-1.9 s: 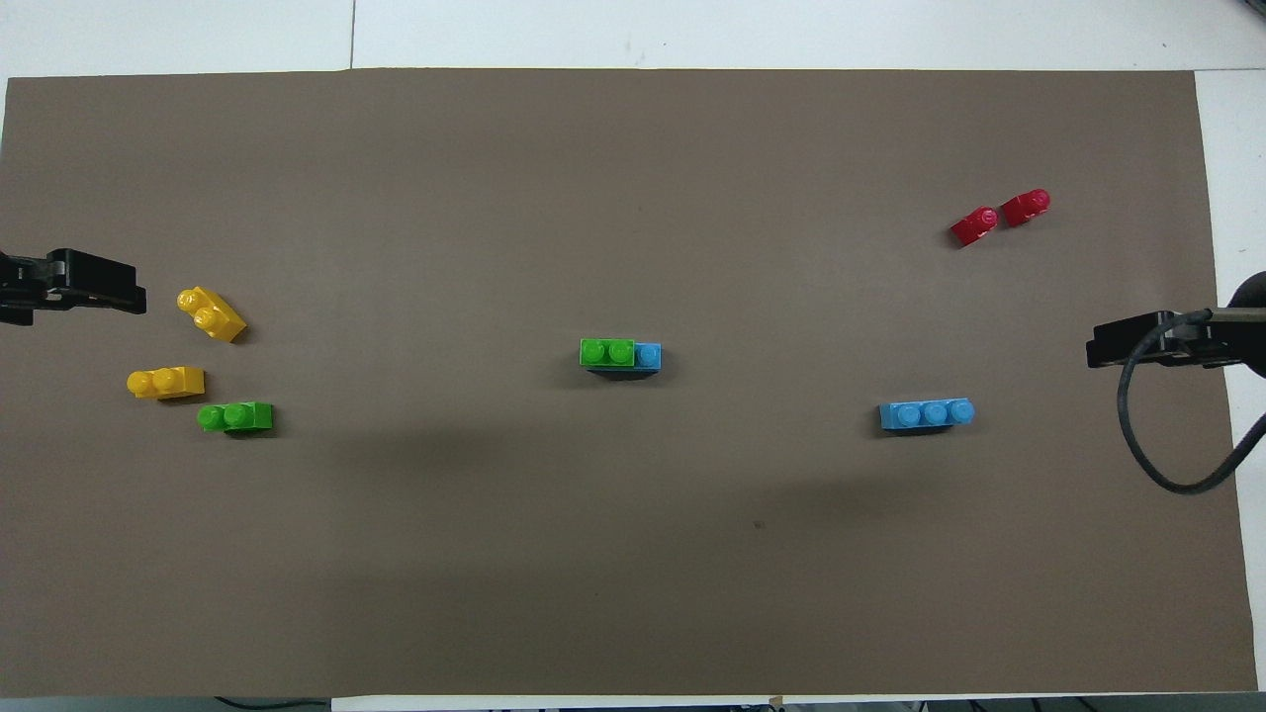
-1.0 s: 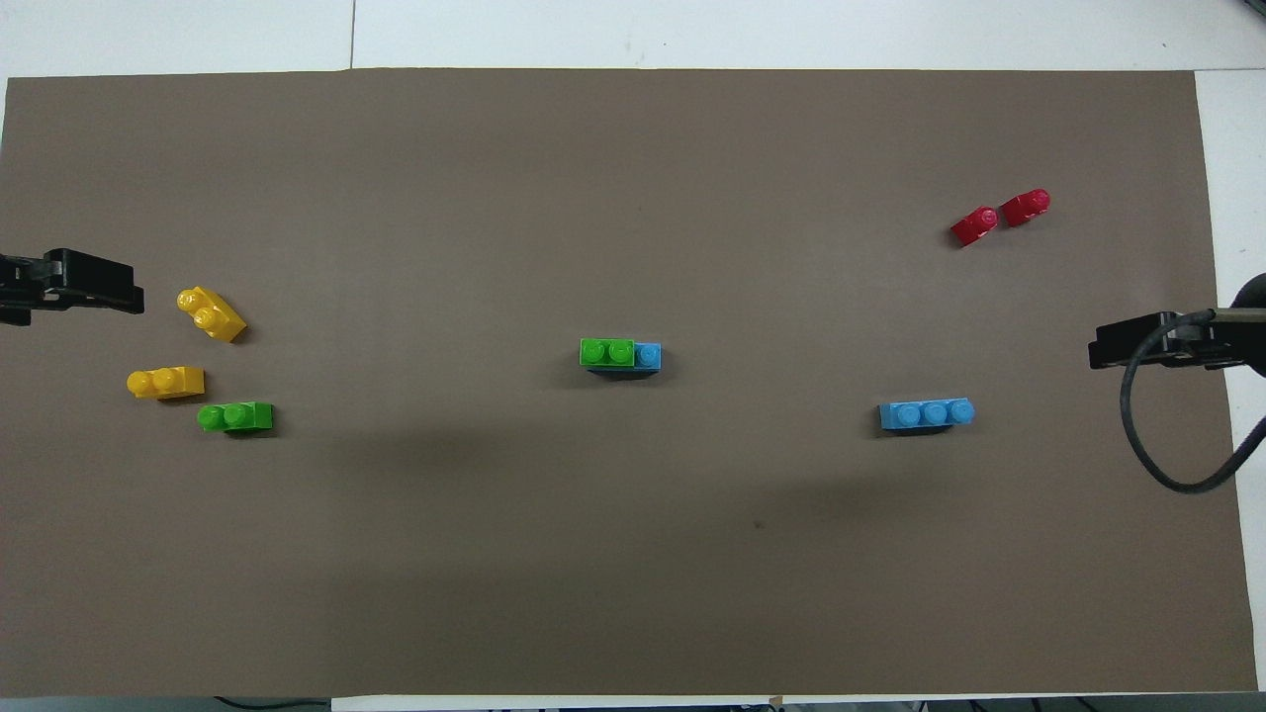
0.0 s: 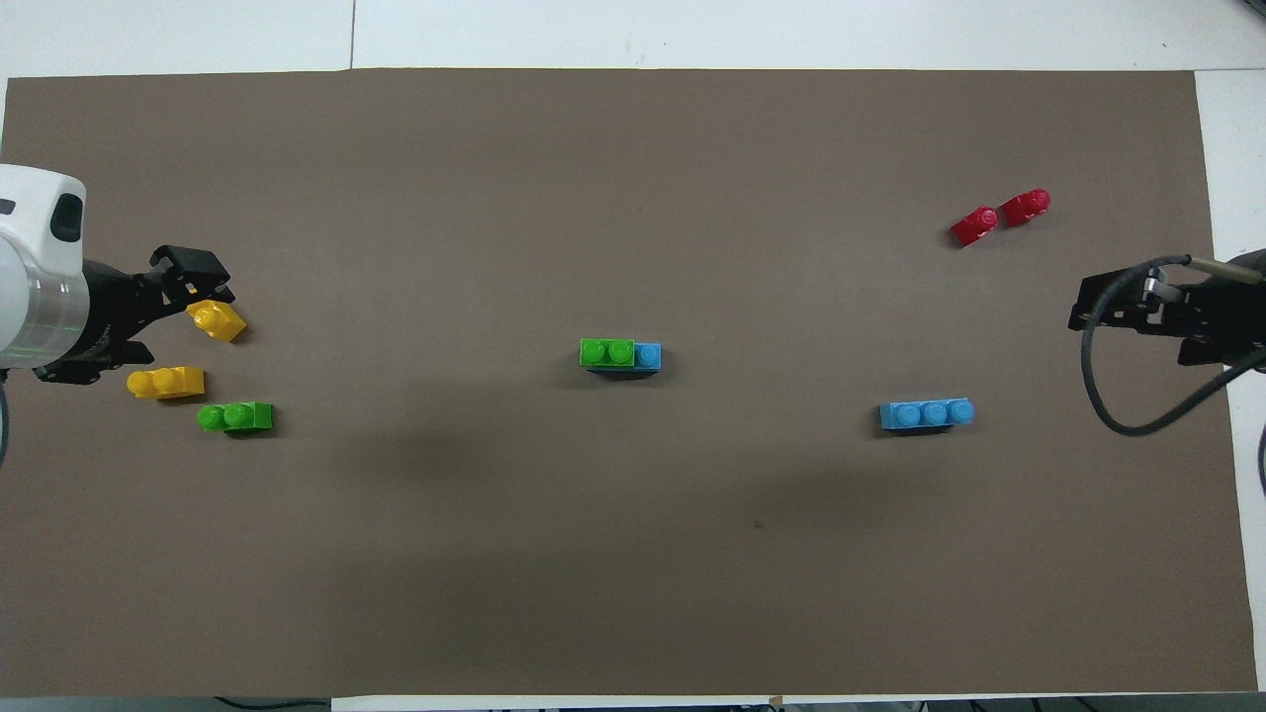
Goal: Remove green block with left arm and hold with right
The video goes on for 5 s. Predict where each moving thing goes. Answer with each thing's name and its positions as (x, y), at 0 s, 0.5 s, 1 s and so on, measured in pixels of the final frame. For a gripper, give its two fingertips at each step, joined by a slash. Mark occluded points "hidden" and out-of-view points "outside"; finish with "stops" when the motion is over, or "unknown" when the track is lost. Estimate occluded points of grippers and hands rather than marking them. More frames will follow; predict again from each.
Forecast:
robot's left gripper: (217, 291)/(140, 347) (235, 289)/(180, 359) (272, 275)/(240, 358) (319, 271)/(328, 361) (409, 308)/(422, 397) (487, 319)/(507, 403) (530, 312)/(546, 393) (558, 313)/(571, 391) (567, 318)/(578, 393) (583, 317)/(594, 389) (589, 319)/(600, 391)
robot's right gripper: (1185, 349)/(1081, 319) (1018, 378)/(956, 305) (866, 363)/(836, 281) (766, 347)/(763, 267) (723, 360)/(721, 282) (704, 366)/(699, 292) (667, 375)/(663, 303) (655, 379)/(653, 310) (642, 386)/(640, 318) (639, 375)/(638, 325) (634, 361)/(635, 336)

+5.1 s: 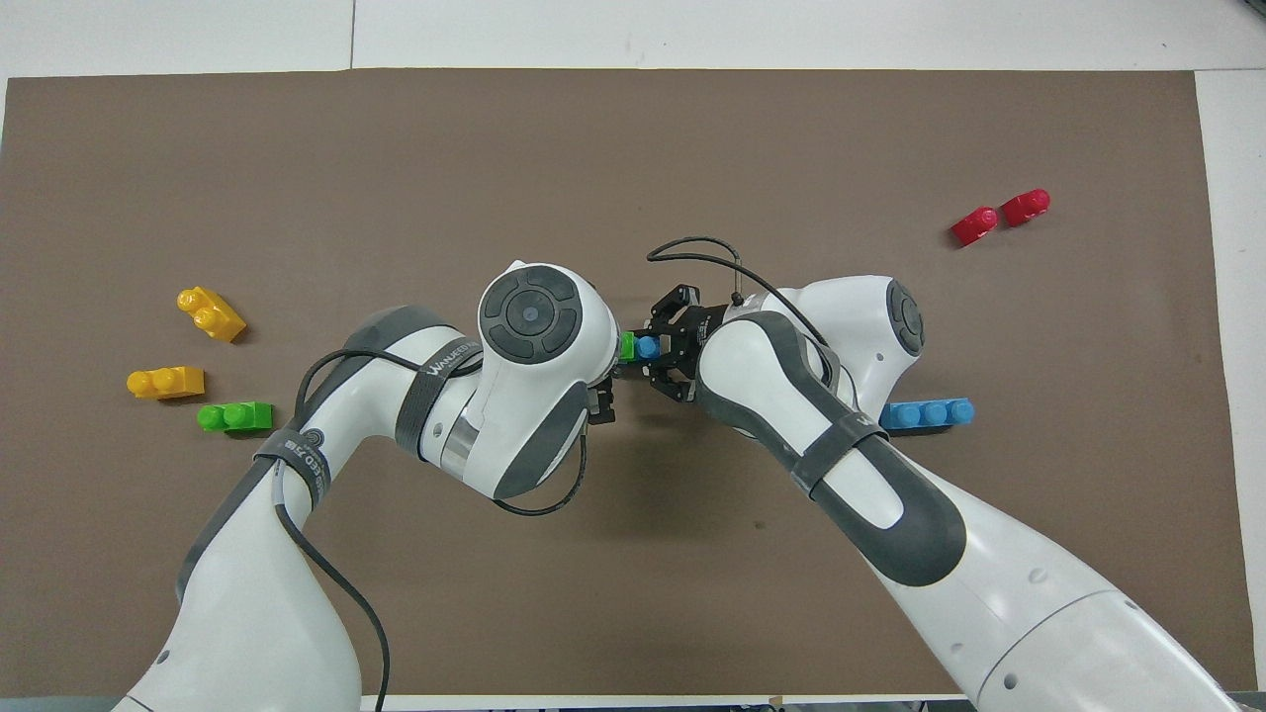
small green block: (607, 352) hidden hidden (603, 346) (524, 314) (409, 300) (329, 318) (302, 329) stops
long blue block: (619, 352) (619, 352) (619, 352) (617, 348) (631, 336) (785, 294) (892, 301) (902, 315) (900, 325) stops
robot's left gripper: (591, 320)/(602, 391) (599, 328)/(608, 385) (598, 331)/(601, 358) (593, 327)/(597, 354) (510, 297)/(513, 326) (399, 277)/(396, 306) (321, 299)/(311, 325) (297, 308)/(285, 332) (303, 309)/(290, 331) (310, 300)/(282, 343) (305, 276)/(267, 335)
robot's right gripper: (634, 361)/(635, 336) (635, 360)/(635, 335) (634, 361)/(634, 336) (631, 358)/(632, 333) (641, 350)/(642, 325) (789, 300)/(787, 273) (912, 313)/(909, 287) (913, 326)/(911, 300) (910, 336)/(907, 311) (915, 340)/(910, 307) (950, 343)/(938, 270)

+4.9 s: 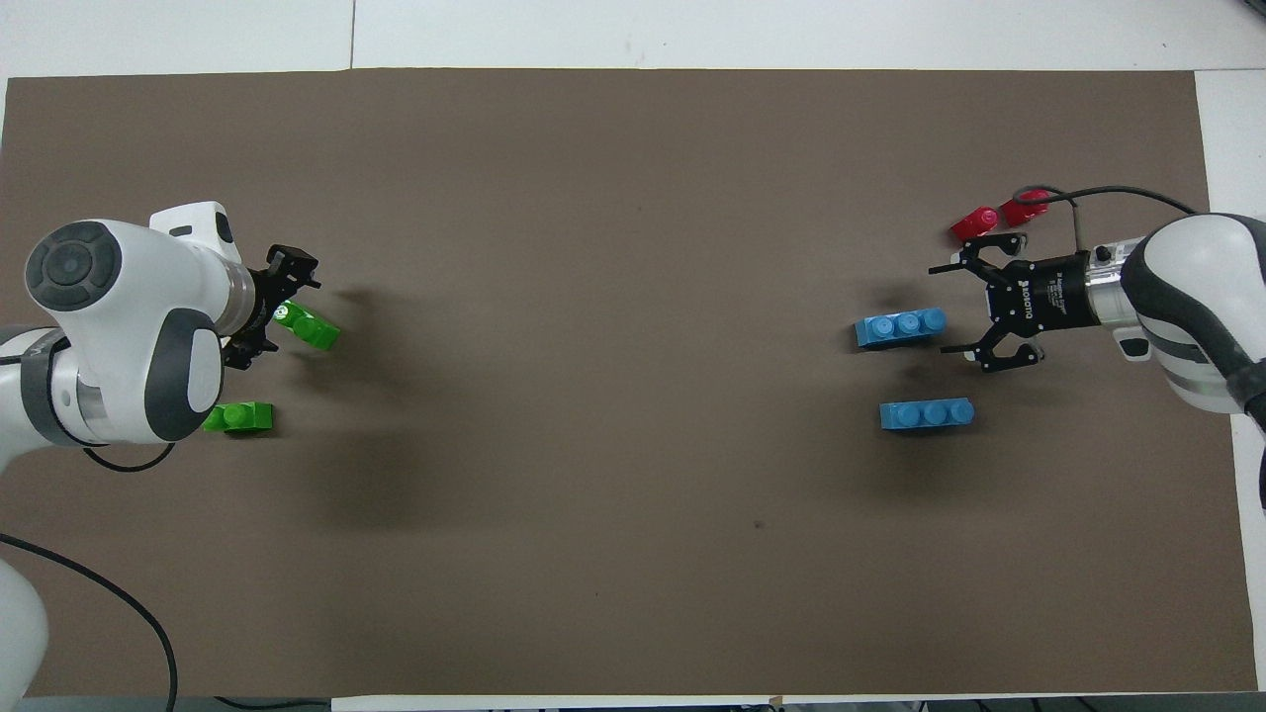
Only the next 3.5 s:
robot's left gripper: (307, 281)/(269, 339) (290, 256)/(236, 306) (227, 255)/(148, 279) (185, 228)/(94, 240) (105, 242)/outside (74, 271)/outside (83, 336)/outside (76, 336)/outside
robot's right gripper: (943, 345)/(932, 274) (1046, 341)/(1020, 260) (1180, 354)/(1116, 278) (1257, 361)/(1151, 334) (1219, 360)/(1103, 357) (1183, 363)/(1073, 363) (1198, 363)/(1087, 360) (1197, 364)/(1087, 361)

